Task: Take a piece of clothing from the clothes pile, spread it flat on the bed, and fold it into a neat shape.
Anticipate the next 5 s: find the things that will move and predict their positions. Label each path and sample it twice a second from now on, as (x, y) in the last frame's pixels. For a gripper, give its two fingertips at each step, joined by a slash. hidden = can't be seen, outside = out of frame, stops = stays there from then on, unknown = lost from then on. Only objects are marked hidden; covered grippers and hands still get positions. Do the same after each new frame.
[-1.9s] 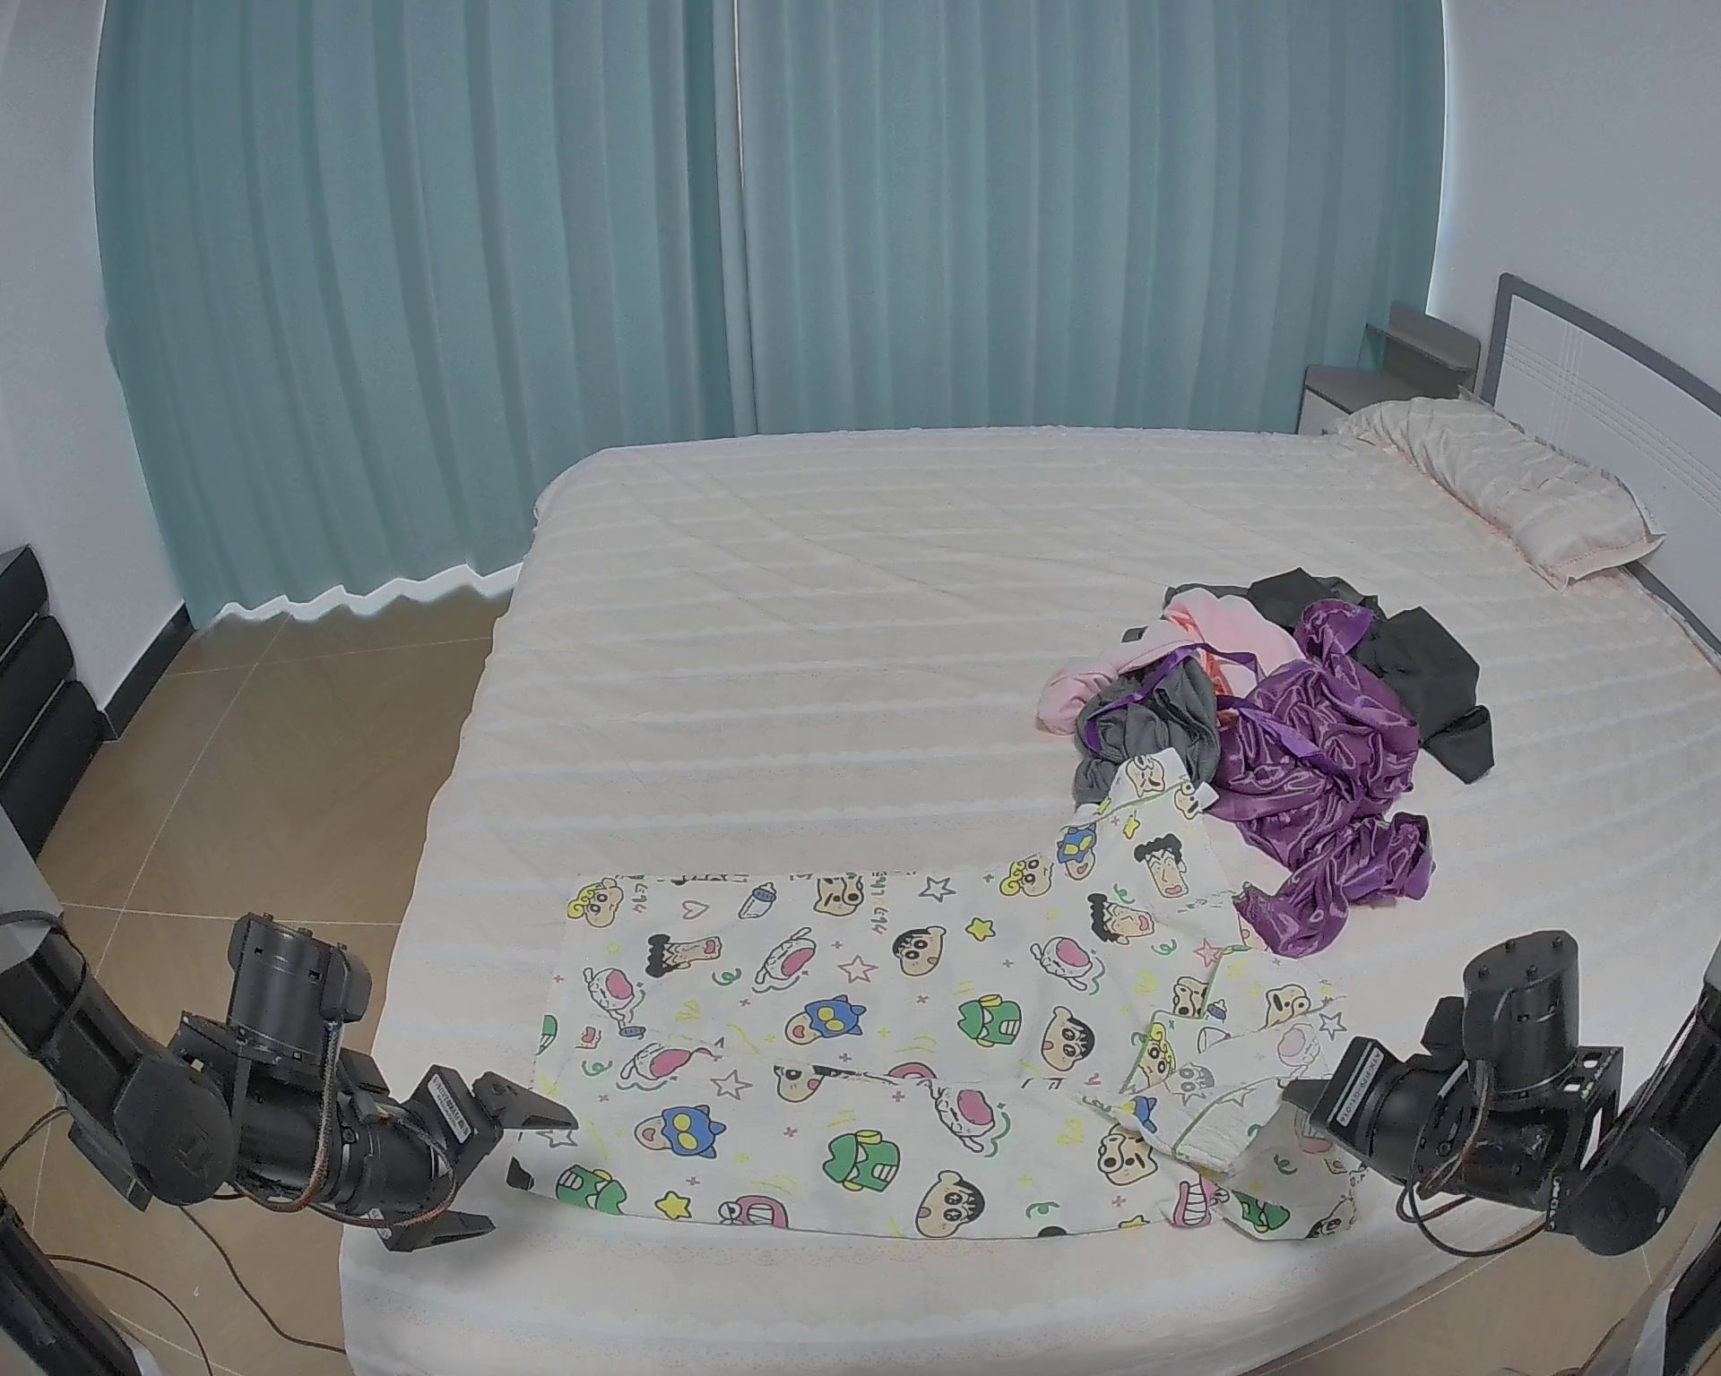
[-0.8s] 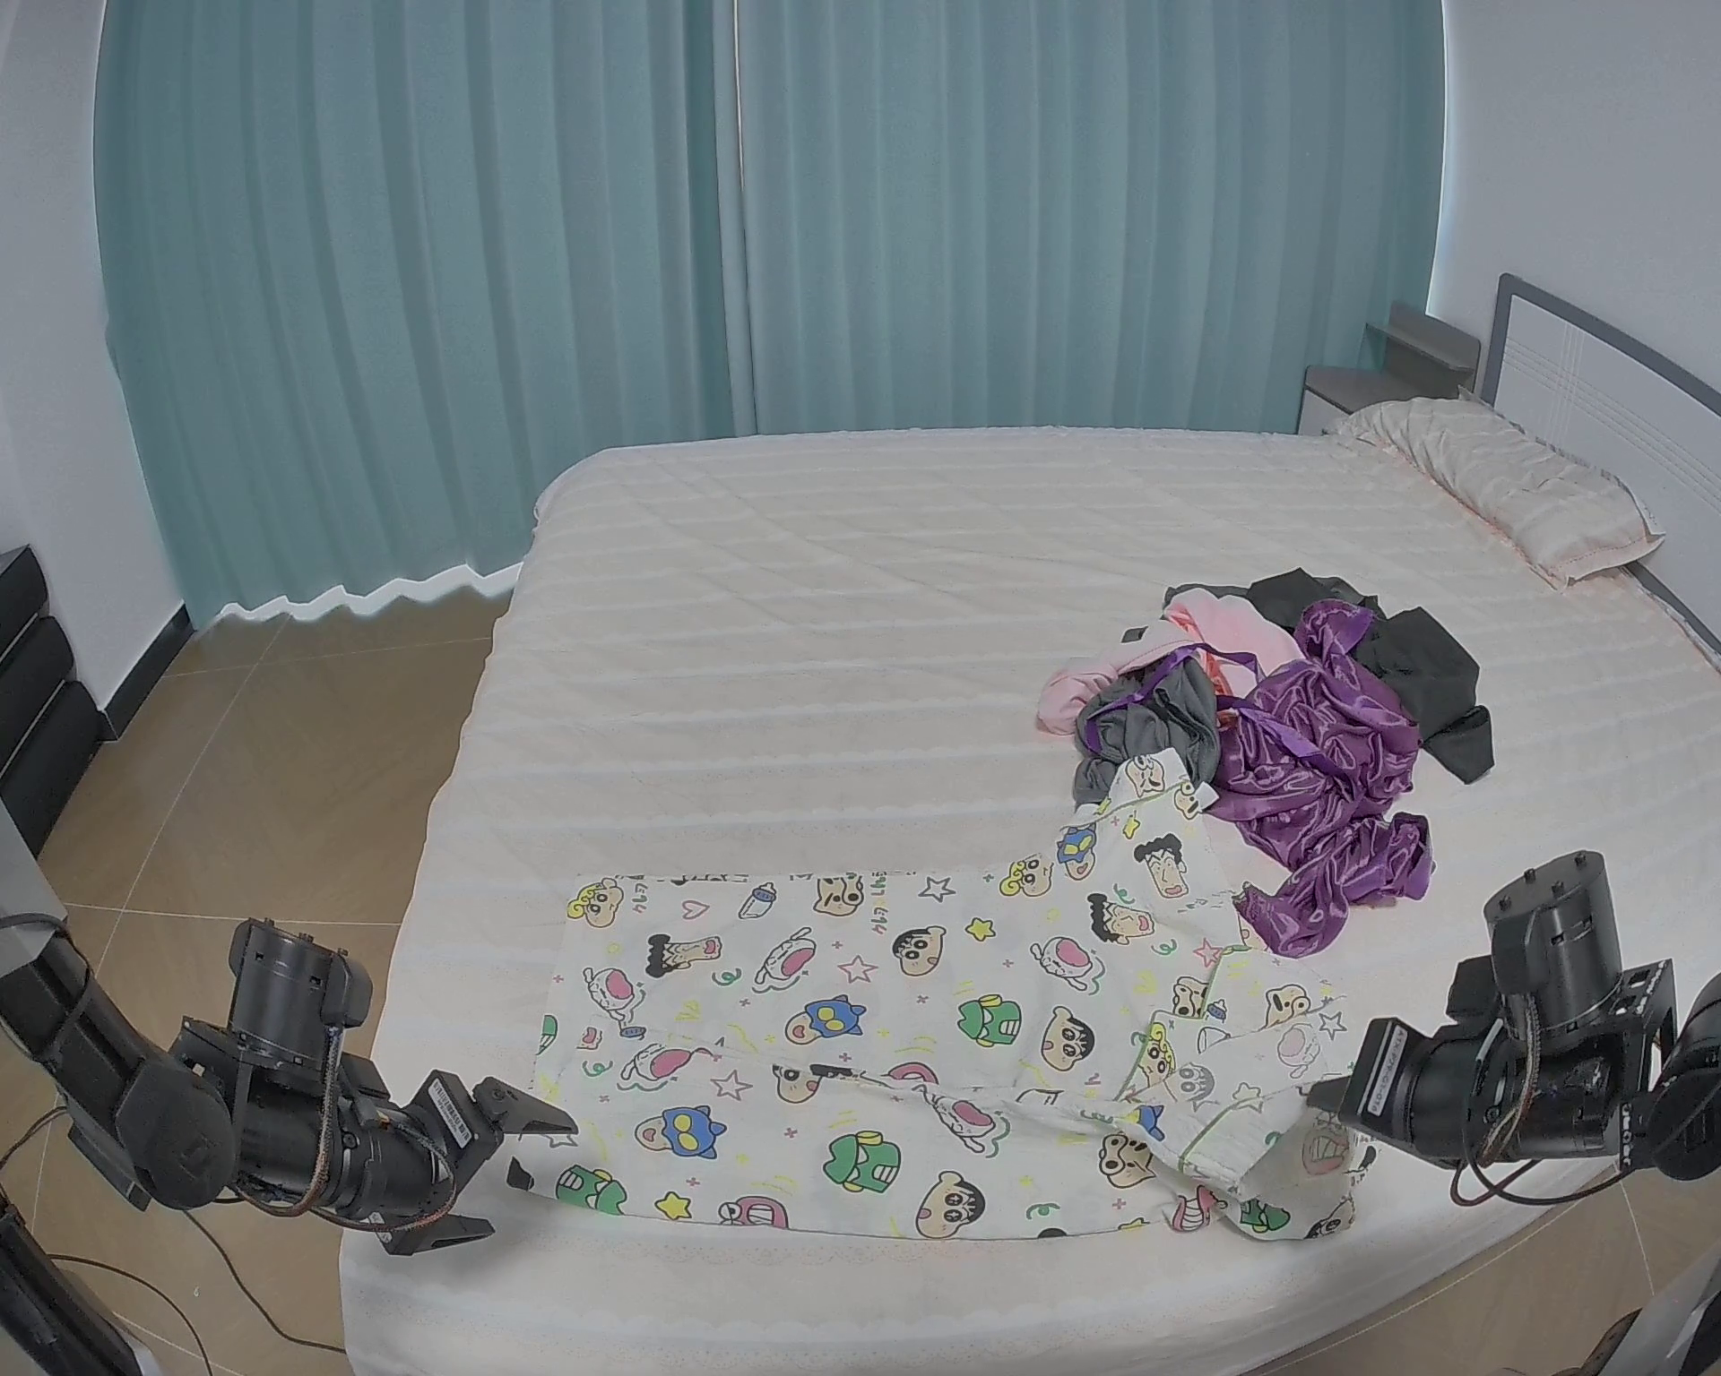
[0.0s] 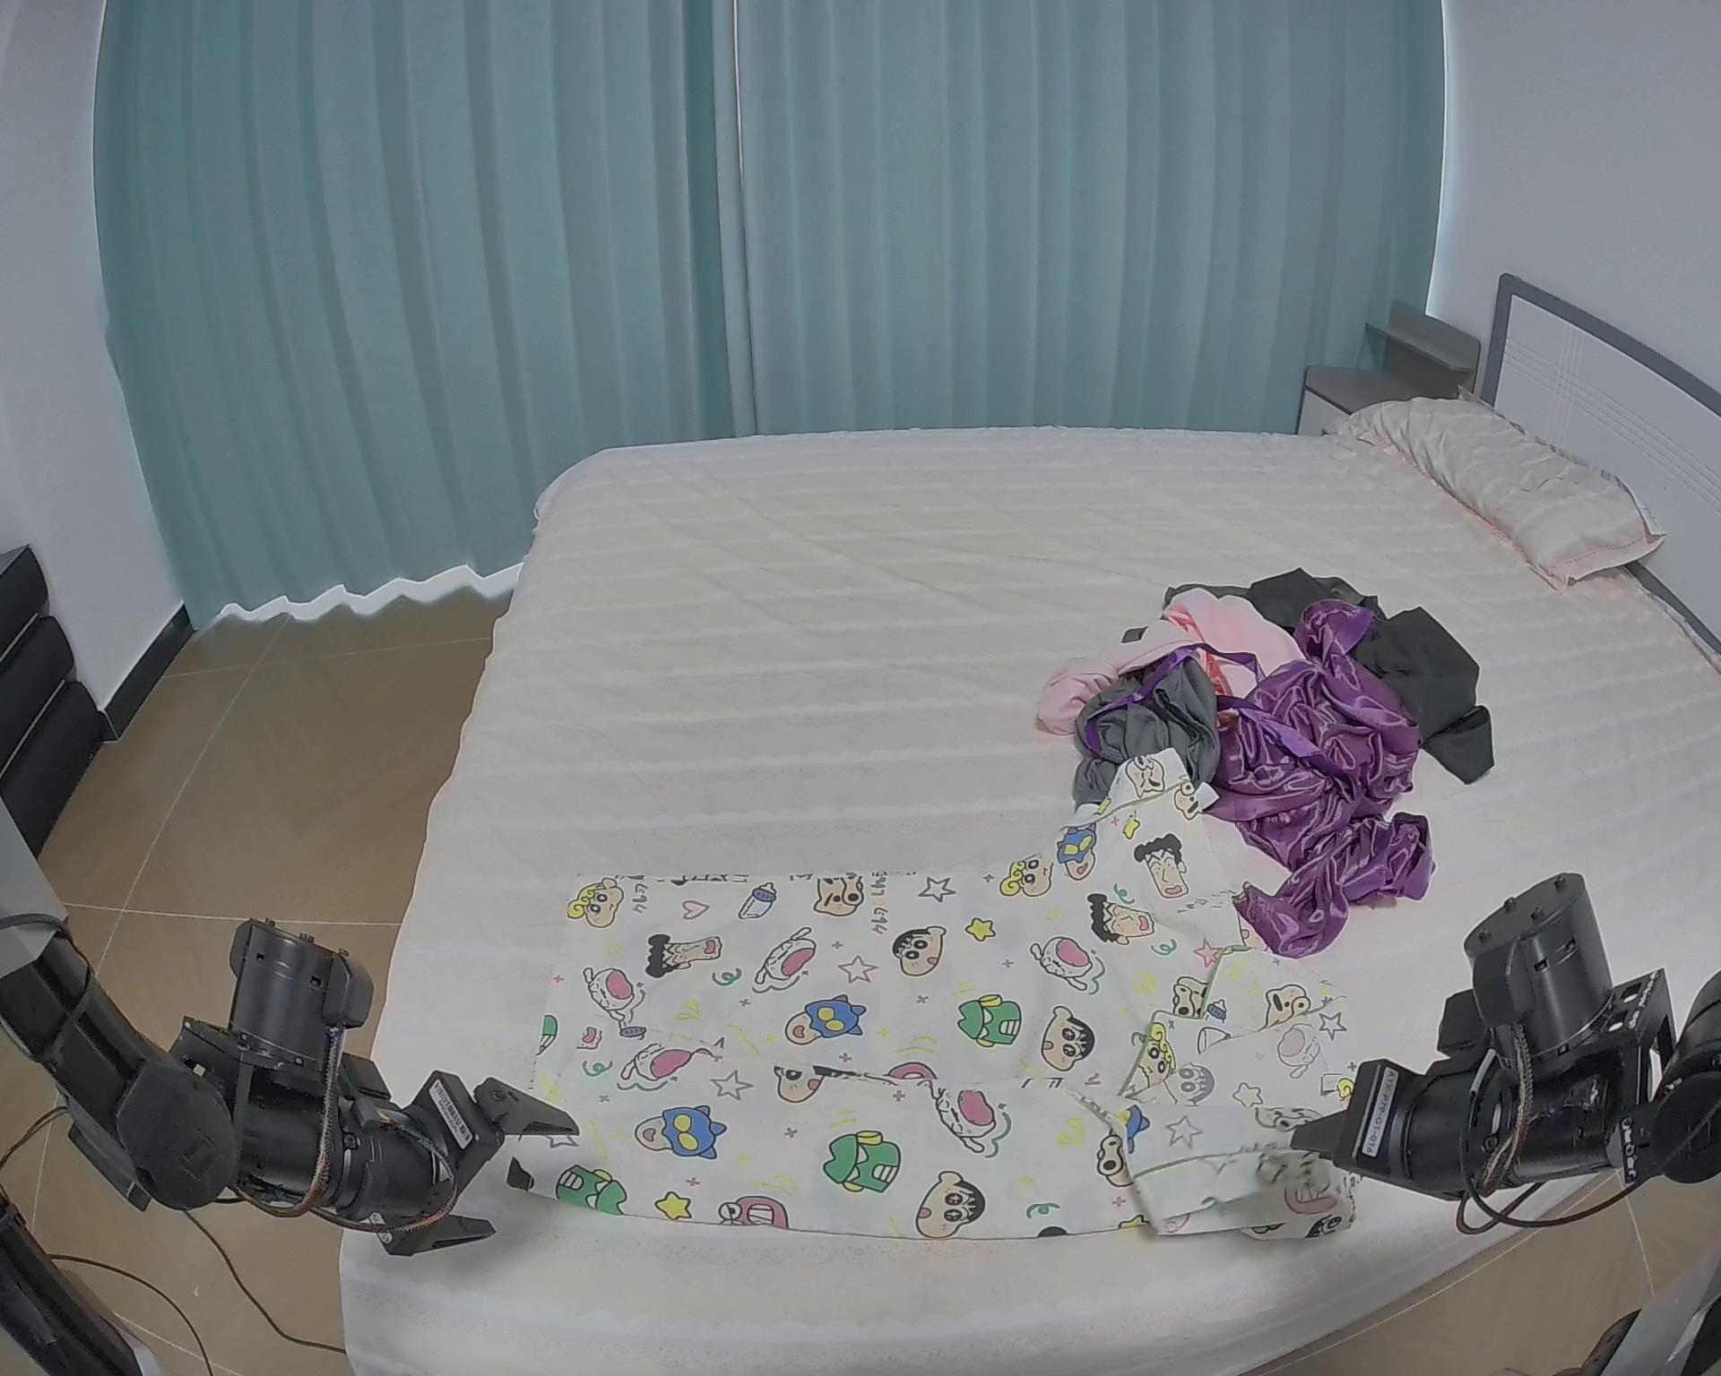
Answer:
robot's left gripper: (493, 1225)/(573, 1129) (492, 1225)/(572, 1129) (496, 1185)/(571, 1086) (518, 956)/(598, 860) (545, 890)/(632, 819) (540, 908)/(629, 862) (559, 906)/(645, 864) (599, 906)/(615, 898) (592, 896)/(597, 894) (584, 887)/(589, 885) (584, 884)/(589, 882)
robot's right gripper: (1299, 1136)/(1324, 1145) (1254, 1106)/(1363, 1149) (1243, 952)/(1342, 1002) (1229, 930)/(1322, 973) (1216, 905)/(1303, 949) (1203, 915)/(1291, 958) (1191, 918)/(1280, 960) (1192, 890)/(1278, 934) (1173, 831)/(1256, 876) (1154, 820)/(1237, 851) (1129, 844)/(1209, 855)

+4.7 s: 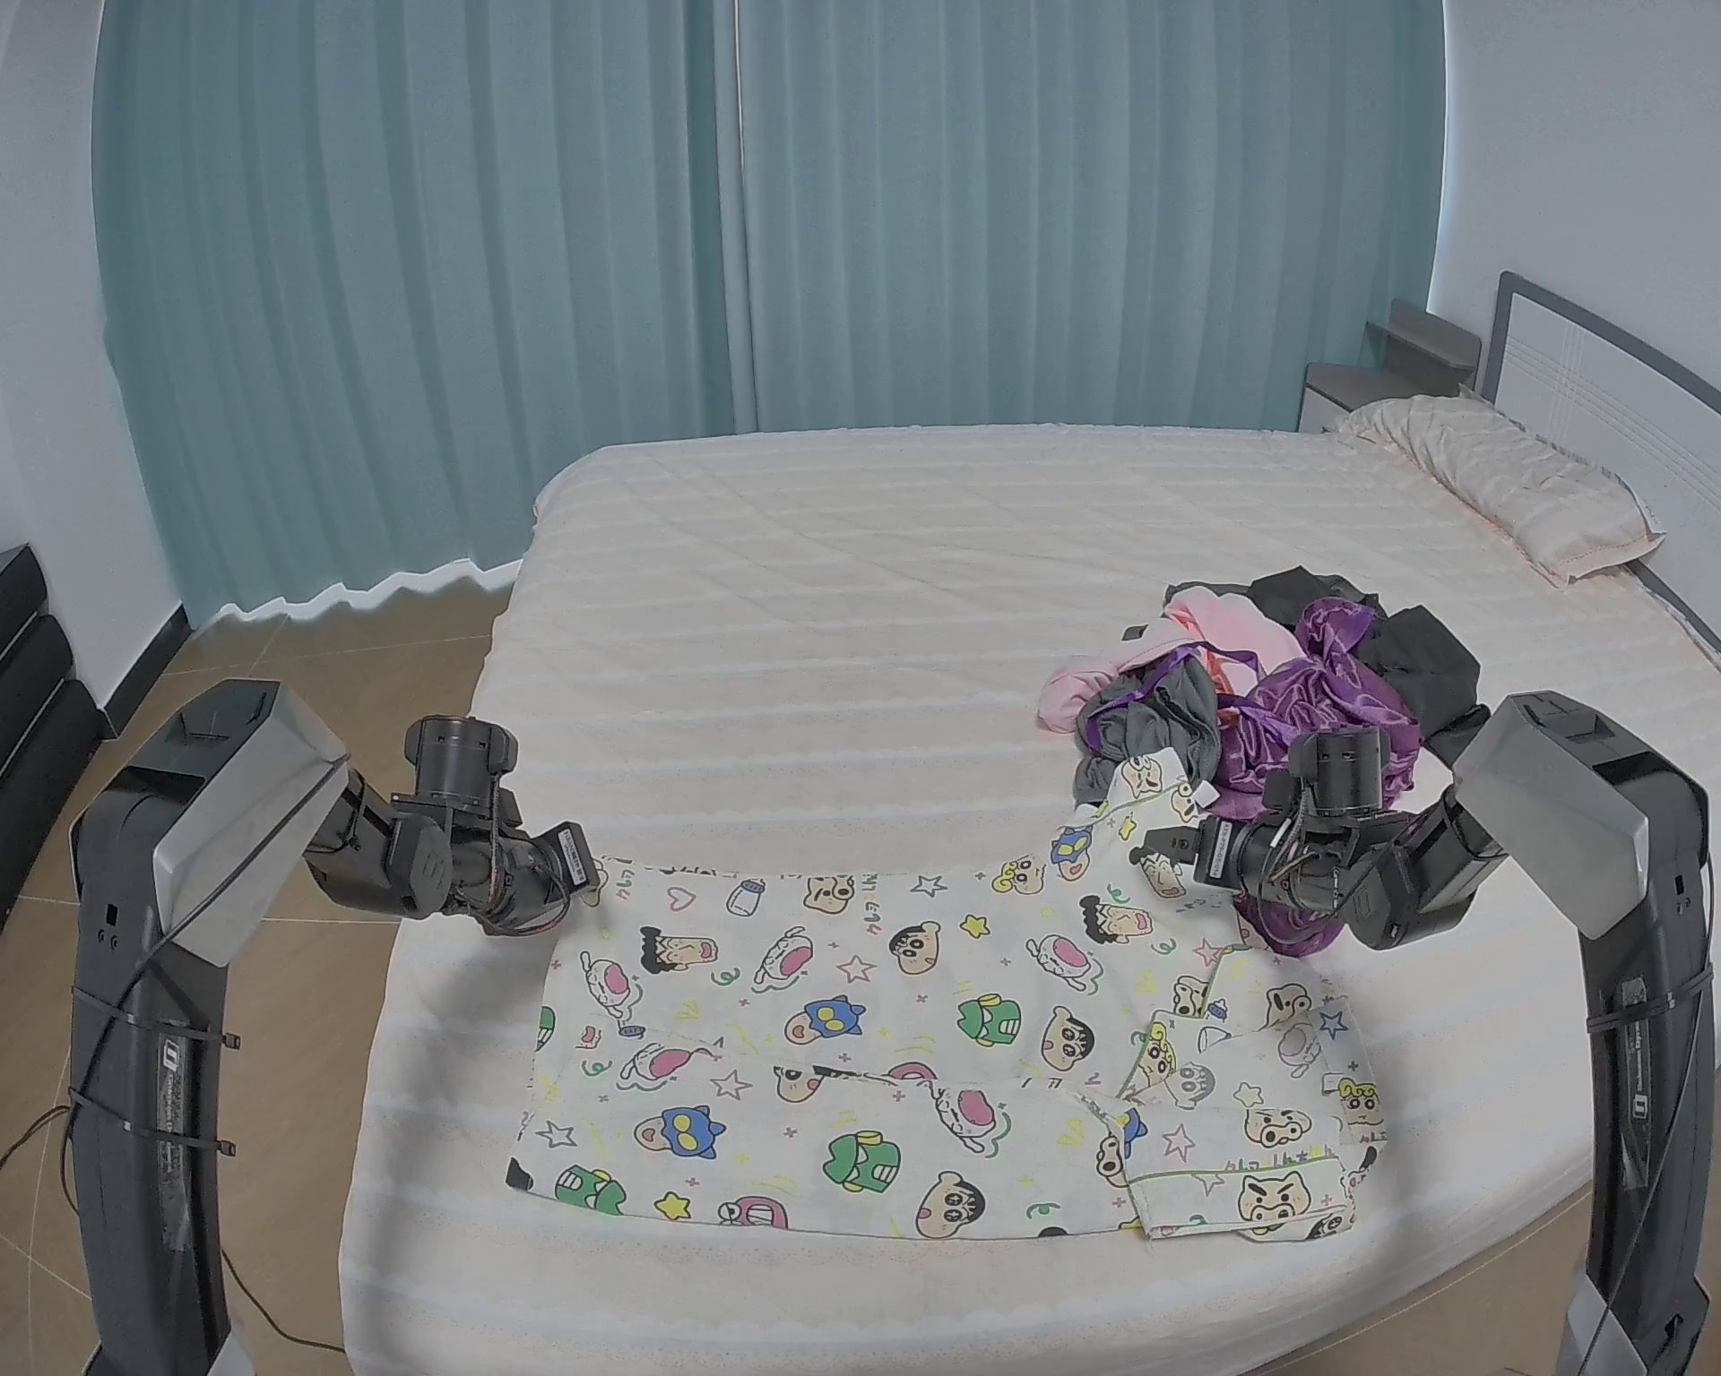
robot's left gripper: (583, 886)/(589, 884) (584, 883)/(589, 880) (580, 873)/(585, 871) (564, 835)/(569, 832) (552, 826)/(558, 823) (543, 837)/(549, 834) (524, 836)/(605, 791) (579, 881)/(663, 833) (624, 891)/(642, 881) (603, 860)/(606, 858) (582, 841)/(585, 839)
robot's right gripper: (1152, 839)/(1236, 857) (1126, 851)/(1201, 860) (1182, 853)/(1186, 853) (1201, 822)/(1204, 822) (1209, 821)/(1211, 821) (1219, 840)/(1222, 841) (1215, 852)/(1217, 853) (1201, 858)/(1204, 858) (1204, 858)/(1207, 859) (1215, 841)/(1218, 841) (1230, 845)/(1233, 846)

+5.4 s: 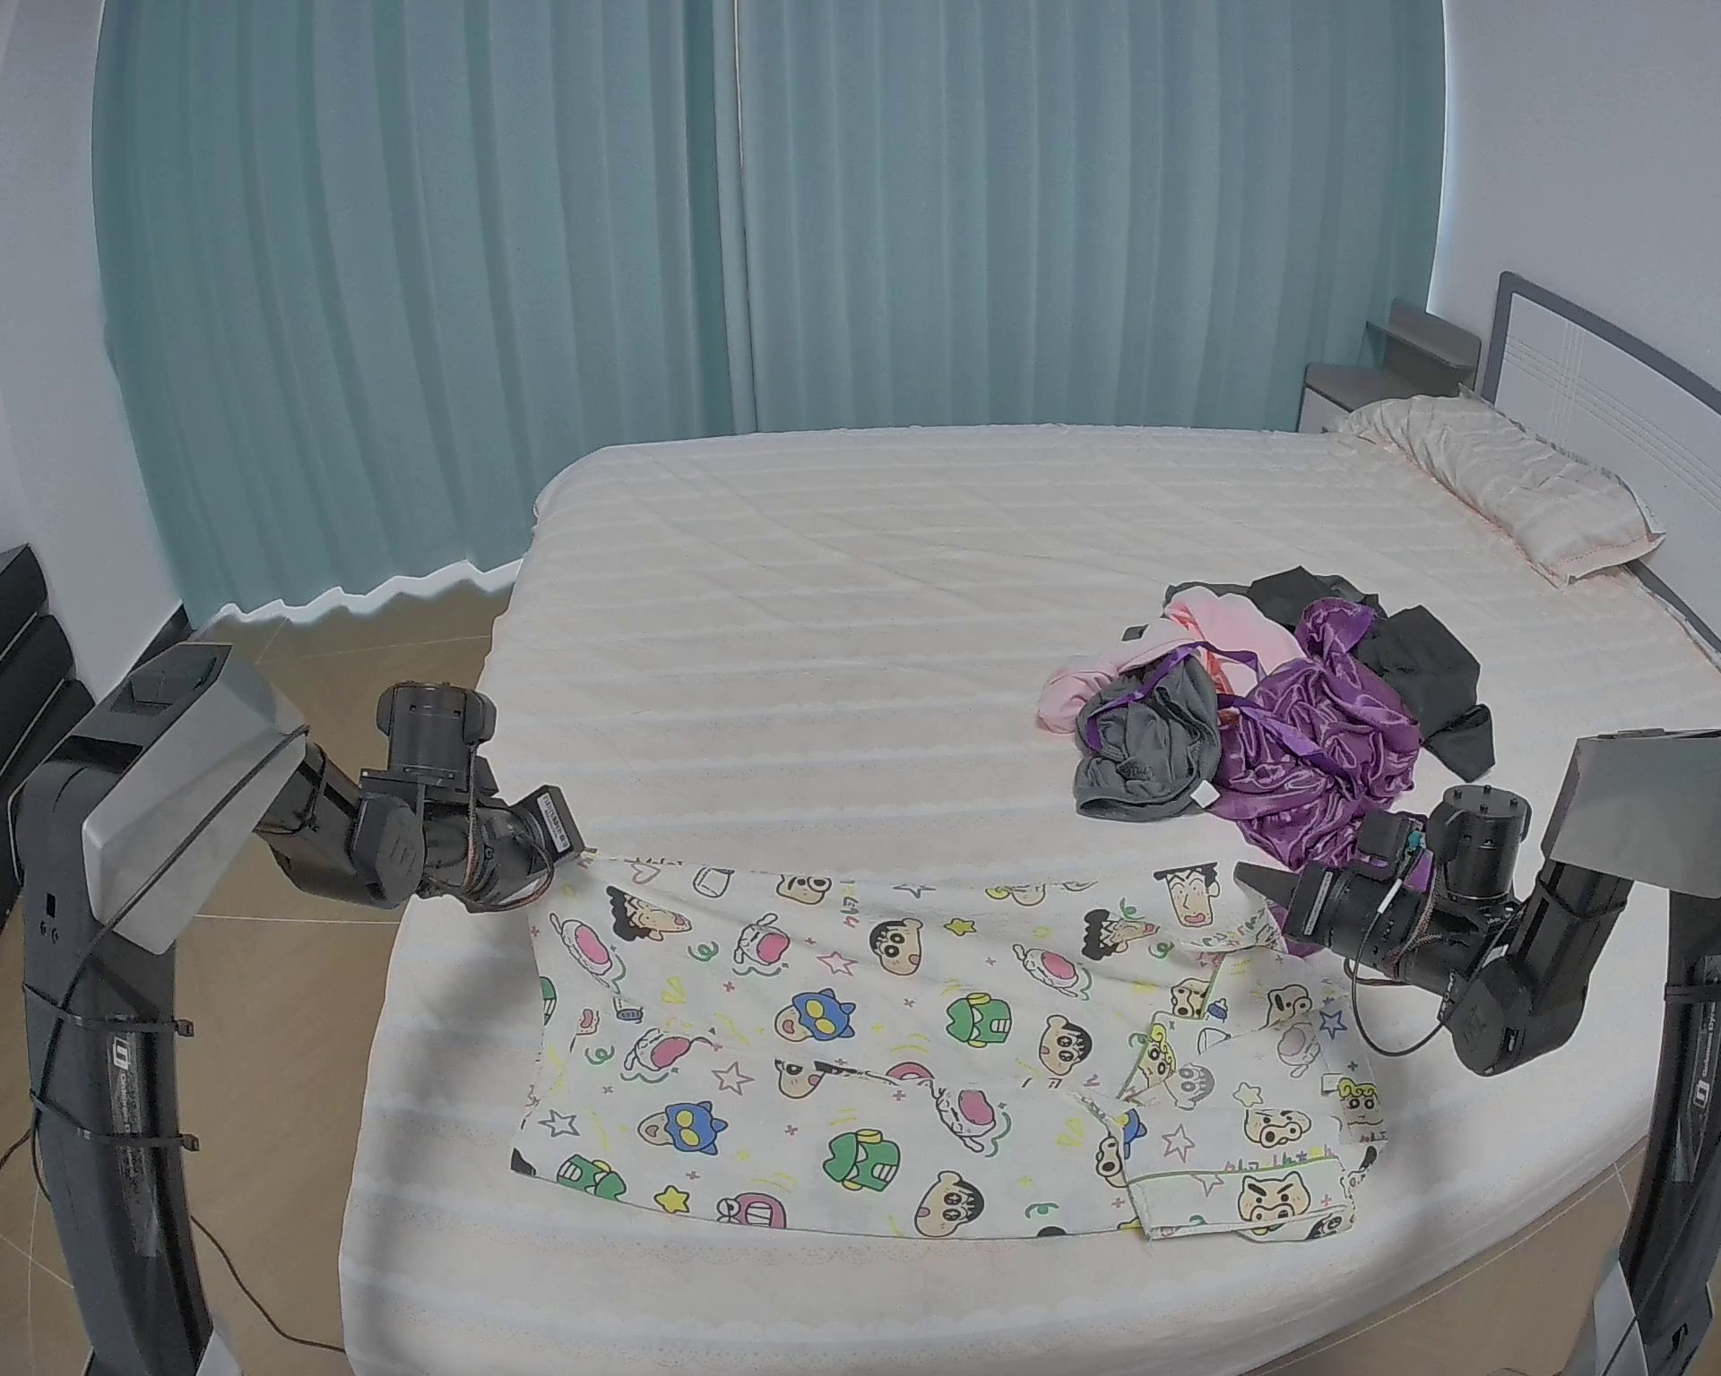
white cartoon-print garment: (944, 1053) (955, 1097) (968, 1108) stops
robot's left gripper: (567, 852)/(571, 850) (550, 948)/(554, 946) (544, 1037)/(555, 1034) (508, 1027)/(588, 970) (489, 1020)/(551, 944) (487, 1029)/(549, 952) stops
robot's right gripper: (1240, 869)/(1243, 870) (1280, 1006)/(1282, 1005) (1278, 1127)/(1315, 1120) (1242, 1034)/(1302, 1072) (1176, 994)/(1241, 1034) (1222, 1025)/(1225, 1027) (1252, 1045)/(1255, 1047) (1257, 1079)/(1271, 1088) (1230, 1028)/(1292, 1087) (1247, 1024)/(1255, 1034) (1275, 1007)/(1278, 1010)

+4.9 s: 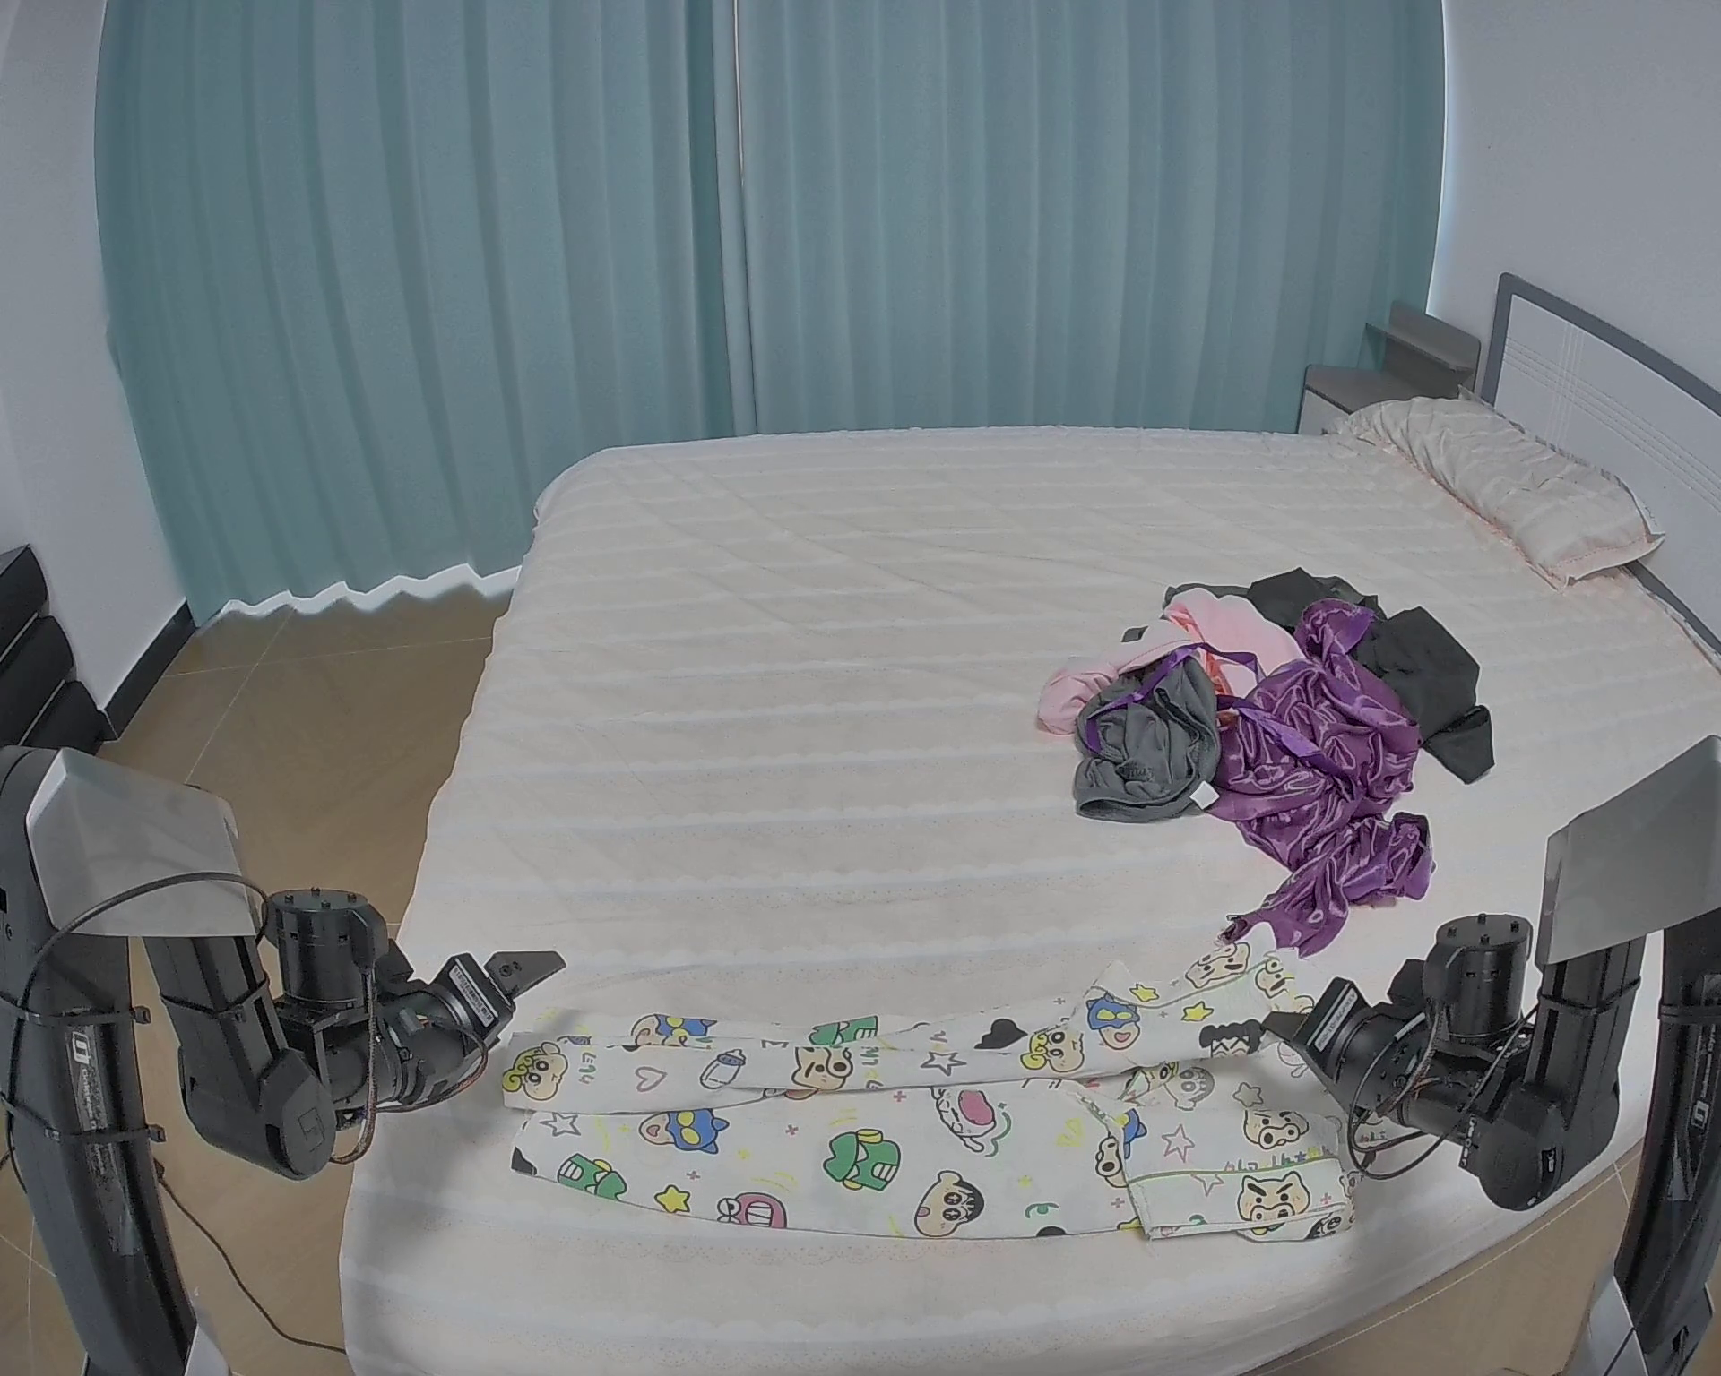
white cartoon-print garment: (971, 1118) (973, 1110) (973, 1110) (967, 1107) (961, 1105) (955, 1102) (924, 1075) (906, 1061) (928, 1097) (942, 1107) (944, 1107)
robot's left gripper: (494, 1034)/(557, 962) (490, 1066)/(560, 1001) (503, 1022)/(585, 966) (512, 1040)/(601, 1002) (552, 1031)/(555, 1030) (528, 977)/(532, 975) (522, 846)/(525, 843) (532, 792)/(536, 789) (537, 883)/(541, 880) (539, 968)/(543, 966) (489, 1042)/(576, 996)
robot's right gripper: (1269, 1021)/(1271, 1024) (1278, 951)/(1280, 954) (1281, 943)/(1284, 946) (1279, 946)/(1281, 949) (1282, 947)/(1284, 950) (1283, 948)/(1285, 951) (1290, 939)/(1293, 942) (1301, 981)/(1304, 984) (1289, 1094)/(1292, 1096) (1293, 1103)/(1297, 1105) (1259, 1082)/(1339, 1122)

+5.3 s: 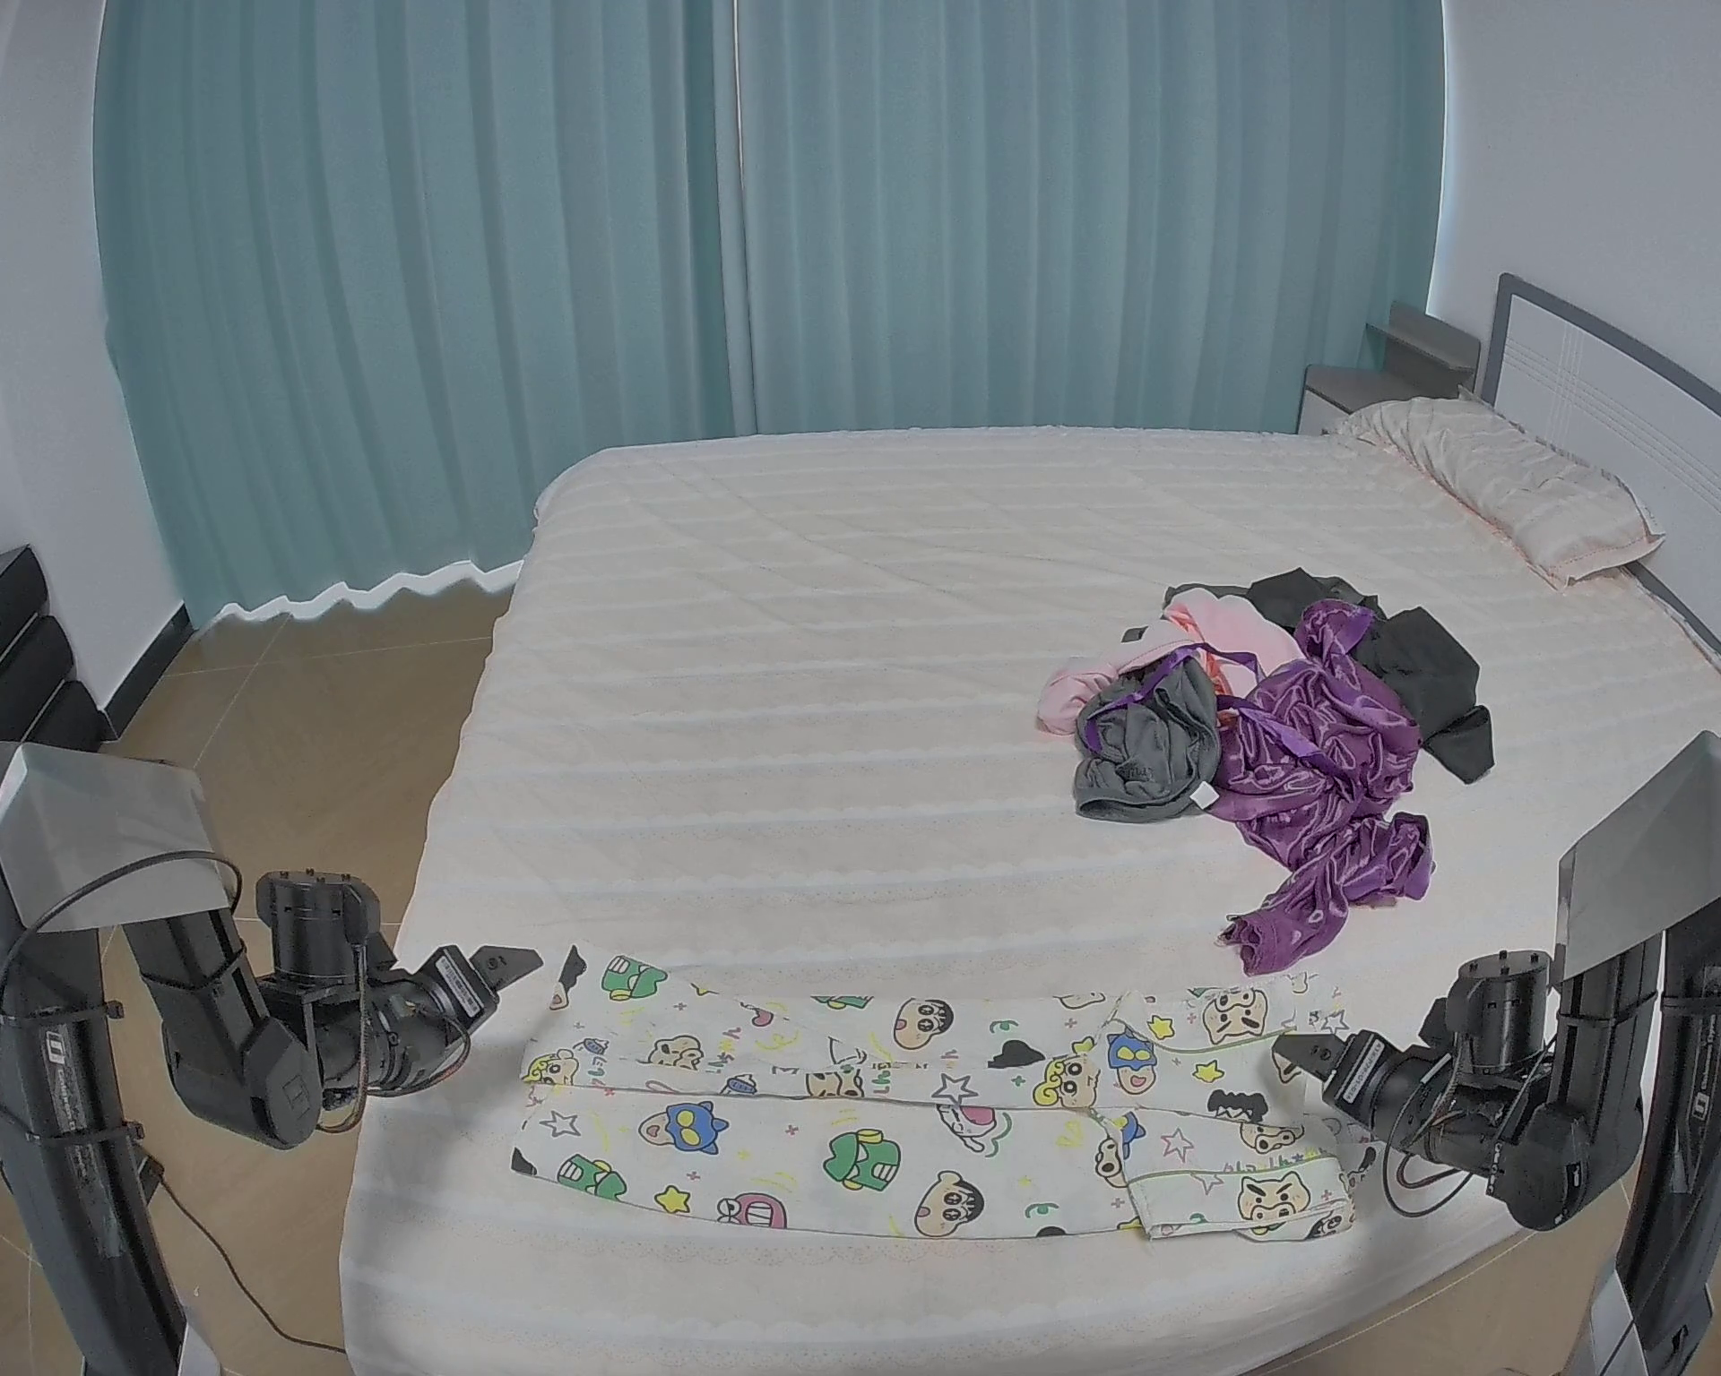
robot's left gripper: (465, 1030)/(538, 962) (451, 1055)/(497, 957) (452, 1060)/(500, 965) (455, 1068)/(503, 974) (455, 1069)/(503, 975) (455, 1069)/(503, 975) (455, 1072)/(504, 978) (514, 1047)/(603, 993) (554, 1026)/(657, 996) (551, 1054)/(655, 1026) (603, 1051)/(619, 1047)
robot's right gripper: (1281, 1045)/(1354, 1097) (1250, 1058)/(1309, 1091) (1313, 1072)/(1316, 1074) (1314, 1076)/(1351, 1093) (1254, 993)/(1327, 1039) (1217, 957)/(1287, 1008) (1235, 977)/(1301, 1034) (1248, 940)/(1307, 1009) (1232, 948)/(1294, 1014) stops

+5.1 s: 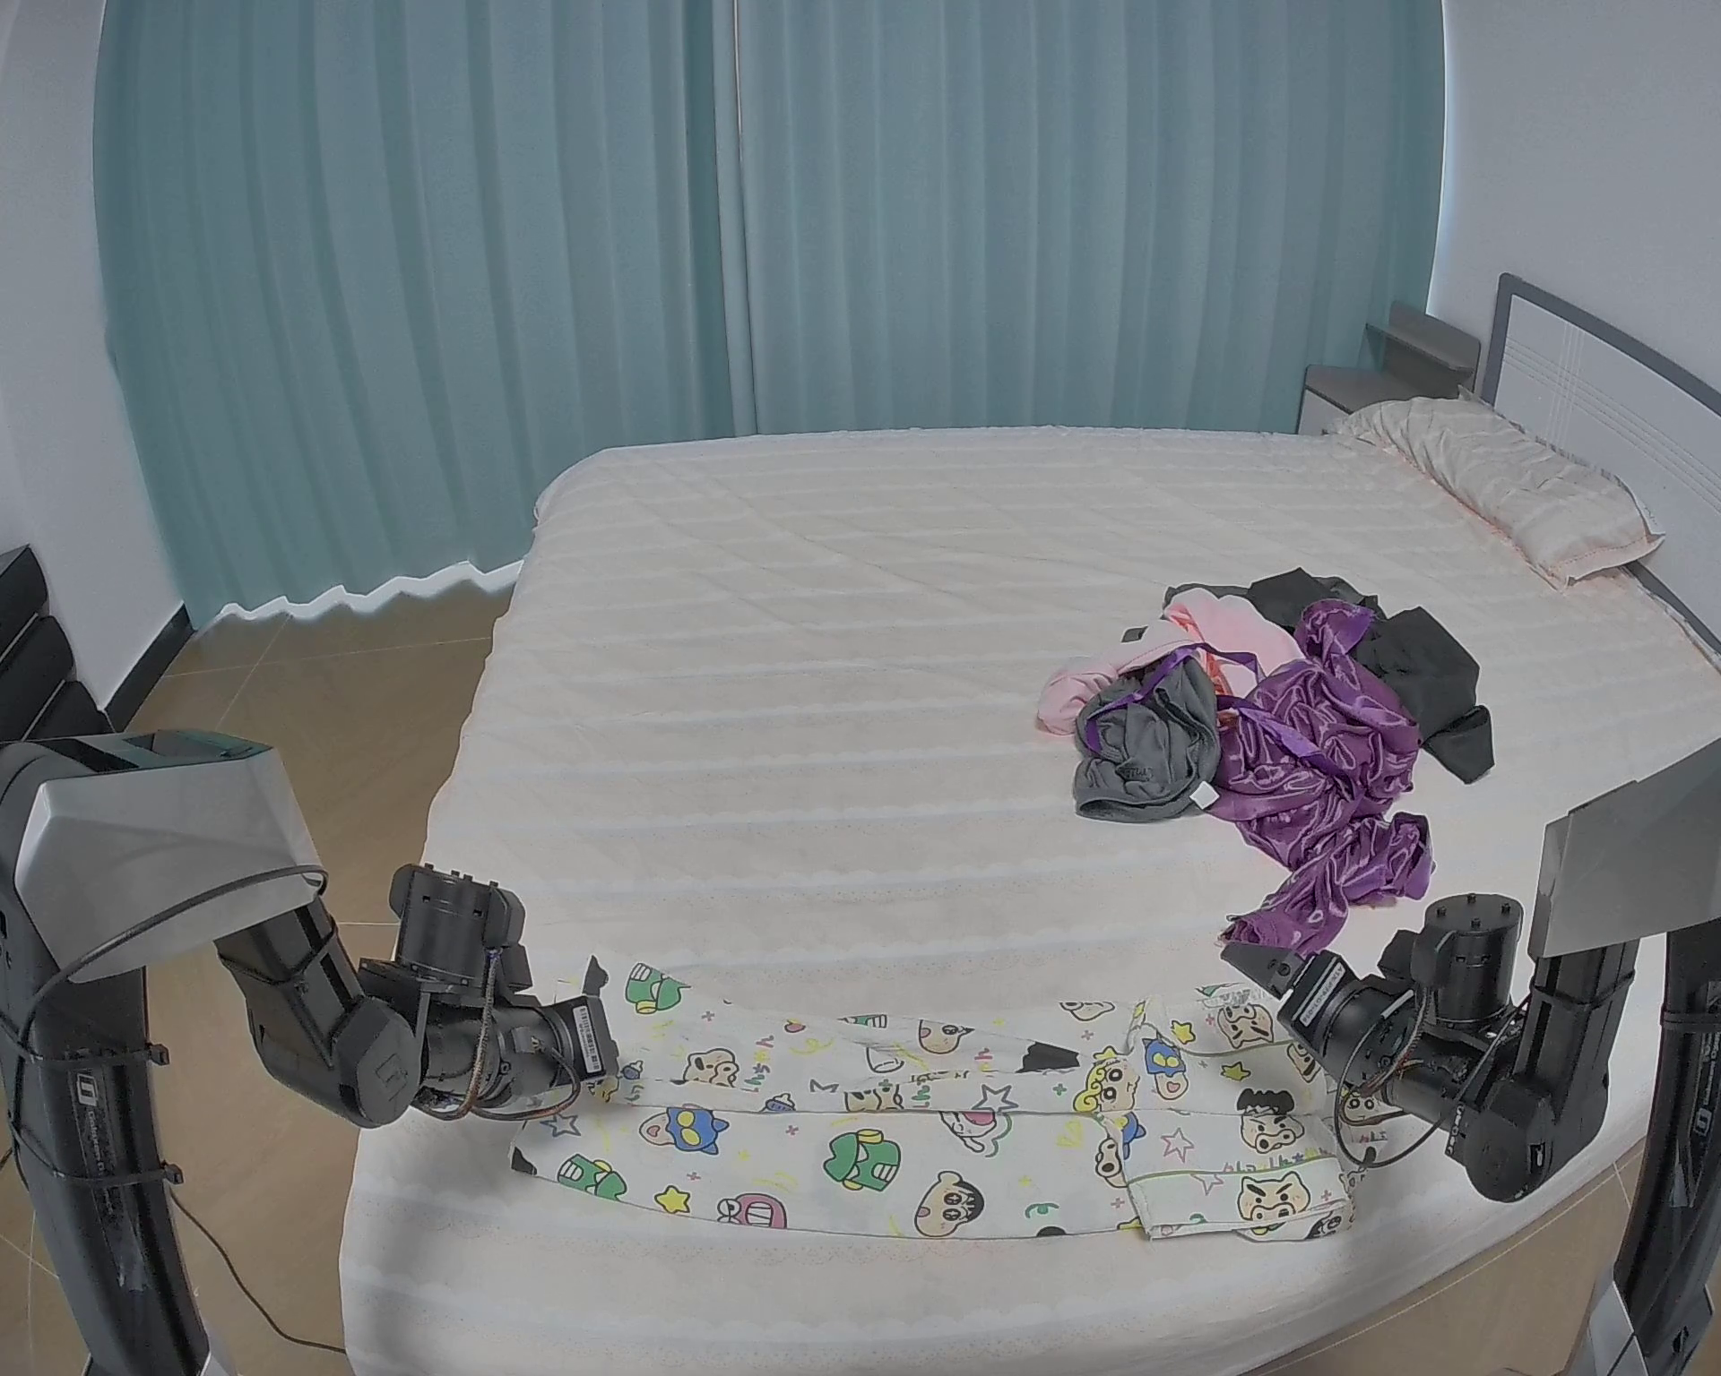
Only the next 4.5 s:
white cartoon-print garment: (955, 1113) (952, 1110) (942, 1102) (936, 1102) (949, 1113) (949, 1113) (949, 1113) (949, 1113) (906, 1105) (852, 1095)
robot's left gripper: (606, 1049)/(612, 1047) (586, 971)/(592, 969) (584, 852)/(589, 849) (559, 904)/(564, 902) (544, 1041)/(549, 1040) (484, 1084)/(581, 1064) (519, 1079)/(618, 1055) (564, 1064)/(668, 1048) (591, 1048)/(598, 1047) (493, 1002)/(499, 1001)
robot's right gripper: (1230, 951)/(1292, 1018) (1231, 951)/(1292, 1018) (1229, 957)/(1291, 1023) (1226, 967)/(1289, 1032) (1228, 968)/(1290, 1034) (1228, 971)/(1290, 1036) (1227, 972)/(1290, 1038) (1228, 972)/(1291, 1037) (1243, 952)/(1304, 1020) (1270, 914)/(1328, 986)

